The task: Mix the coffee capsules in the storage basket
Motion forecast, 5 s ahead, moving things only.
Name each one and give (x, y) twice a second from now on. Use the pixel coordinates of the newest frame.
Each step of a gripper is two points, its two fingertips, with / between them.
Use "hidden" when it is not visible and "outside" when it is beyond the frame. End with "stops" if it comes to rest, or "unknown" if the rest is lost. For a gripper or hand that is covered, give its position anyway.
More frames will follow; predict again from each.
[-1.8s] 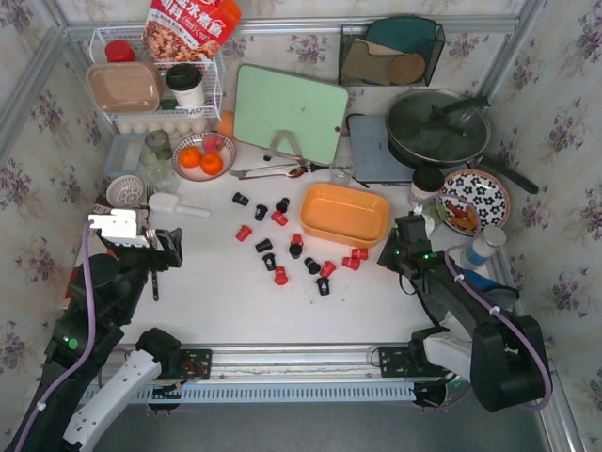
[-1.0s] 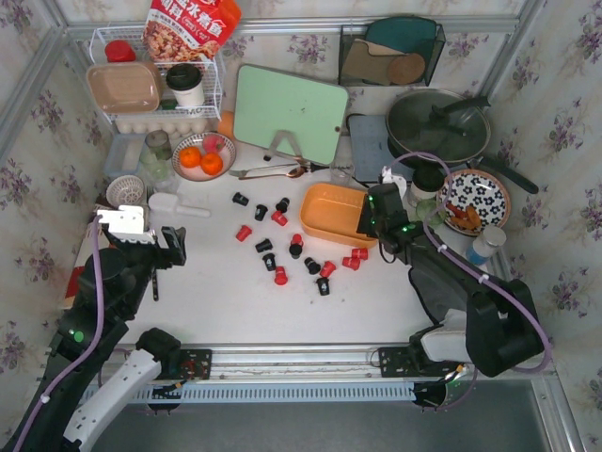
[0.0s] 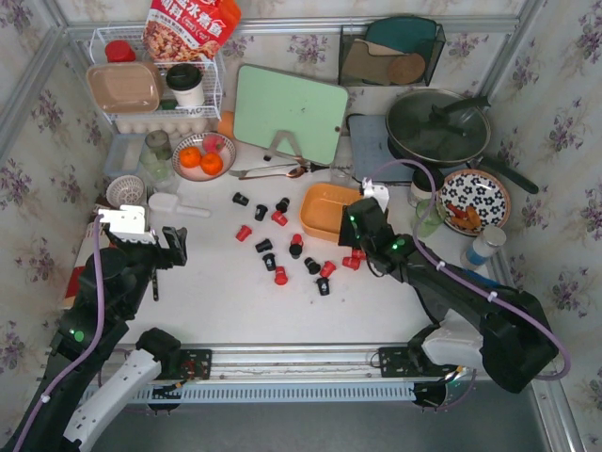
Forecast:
robot's right gripper: (343, 231)/(365, 232) (337, 253)/(359, 256) (341, 263)/(362, 266) (342, 257)/(356, 259) (335, 235)/(350, 236) (353, 231)/(370, 234) (352, 229)/(375, 232) (352, 253)/(375, 258) (349, 251)/(373, 255) (355, 251)/(368, 253) (350, 236)/(365, 239)

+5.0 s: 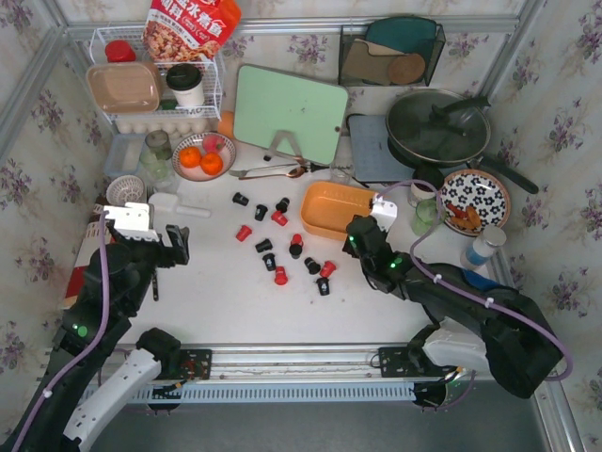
red coffee capsule: (244, 233) (244, 233) (244, 233) (244, 233) (244, 235) (243, 235) (255, 220) (300, 203) (329, 224) stops
robot's left gripper: (154, 225)/(188, 228) (167, 224)/(199, 228) (197, 227)/(225, 233) (226, 233)/(247, 238) (234, 239)/(247, 242) (239, 237)/(248, 239) (246, 226)/(253, 227) (300, 197)/(306, 199) (315, 205)/(324, 208) (283, 204)/(296, 208) (274, 208)/(287, 210)
robot's right gripper: (350, 235)/(365, 238) (360, 225)/(374, 227) (345, 223)/(368, 223) (350, 218)/(374, 218) (351, 217)/(374, 216) (351, 218)/(374, 217) (351, 218)/(374, 217) (364, 218)/(389, 220) stops

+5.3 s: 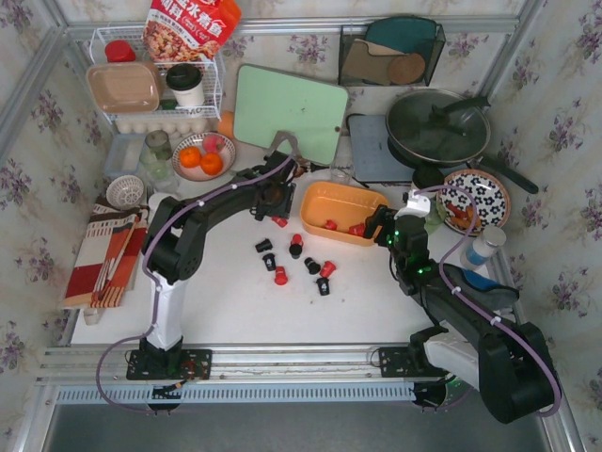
red coffee capsule: (279, 220) (277, 225) (284, 216) (291, 213) (299, 214) (306, 215) stops
robot's left gripper: (273, 214)/(285, 217) (273, 220)/(285, 222) (274, 218)/(284, 219) (304, 192)/(314, 193) (308, 195)/(320, 197) (307, 196)/(320, 200) (272, 193)/(287, 196) (252, 205)/(266, 207) (253, 212)/(265, 214) (255, 216)/(263, 218) (263, 202)/(271, 203)

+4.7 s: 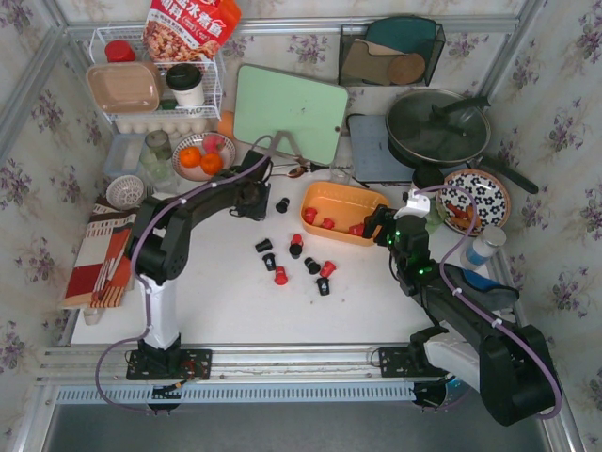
black coffee capsule: (258, 213) hidden hidden (320, 200) (326, 201) (329, 202) stops
robot's left gripper: (255, 217)/(262, 218) (280, 195)/(288, 197) (305, 191)/(312, 194) (306, 196)/(317, 200) (303, 197)/(315, 201) (292, 197)/(304, 201) (263, 211)/(278, 217) (237, 231)/(254, 237) (222, 246)/(240, 249) (222, 246)/(242, 248) (220, 244)/(244, 245)
robot's right gripper: (366, 217)/(390, 222) (366, 217)/(390, 221) (366, 216)/(390, 220) (366, 216)/(390, 220) (366, 215)/(390, 220) (366, 215)/(390, 219) (356, 219)/(380, 219) (352, 216)/(377, 214) (329, 235)/(352, 233) (329, 258)/(349, 258) (324, 266)/(341, 267)

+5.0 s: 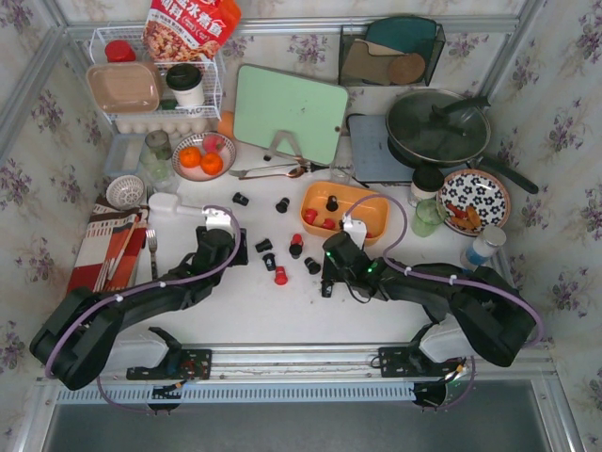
robot's left gripper: (220, 243)/(245, 245) (220, 244)/(245, 245) (220, 243)/(245, 245) (220, 243)/(245, 245) (222, 242)/(246, 244) (229, 244)/(251, 249) (251, 236)/(269, 246) (257, 241)/(271, 248) stops
robot's right gripper: (324, 267)/(341, 267) (324, 269)/(340, 270) (326, 270)/(338, 271) (326, 233)/(339, 232) (369, 203)/(383, 205) (362, 210)/(383, 212) stops

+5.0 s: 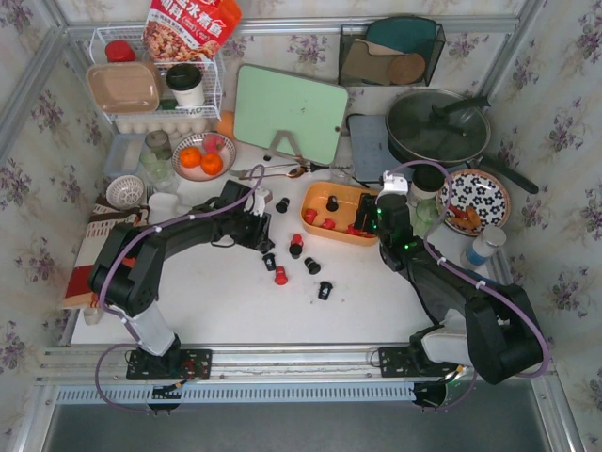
black coffee capsule: (266, 247) (270, 240) (282, 212) (319, 201) (336, 214) stops
robot's left gripper: (260, 245)/(269, 248) (264, 244)/(270, 246) (276, 212)/(281, 214) (316, 199)/(322, 202) (303, 193)/(330, 203) (265, 218)/(294, 225) (242, 256)/(274, 257) (239, 263)/(270, 257) (252, 260)/(279, 255) (261, 262)/(275, 259) (265, 261)/(271, 260)

